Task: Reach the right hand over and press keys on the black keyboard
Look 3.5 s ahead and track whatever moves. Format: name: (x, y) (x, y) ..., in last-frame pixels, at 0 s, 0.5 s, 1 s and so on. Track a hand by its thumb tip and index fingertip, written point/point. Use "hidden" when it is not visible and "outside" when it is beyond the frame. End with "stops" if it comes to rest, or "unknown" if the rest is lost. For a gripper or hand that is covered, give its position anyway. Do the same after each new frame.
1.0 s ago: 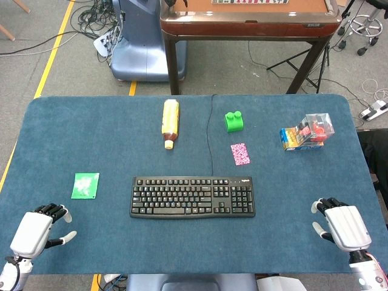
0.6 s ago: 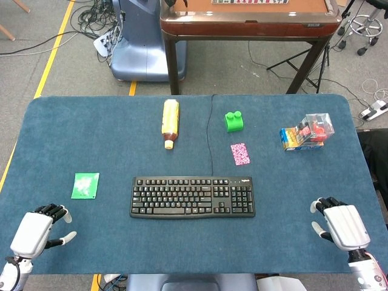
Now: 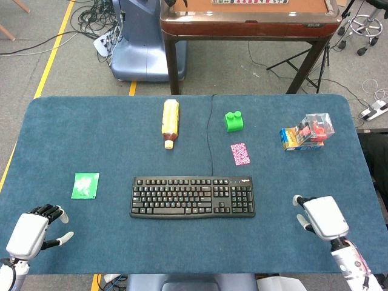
right white robot hand: (298, 216)/(295, 204) (265, 207)/(251, 189) (233, 199)/(222, 184) (216, 199)/(205, 186) (209, 203)/(198, 191) (211, 204)/(200, 193) (214, 203)/(204, 192) (213, 204)/(204, 193)

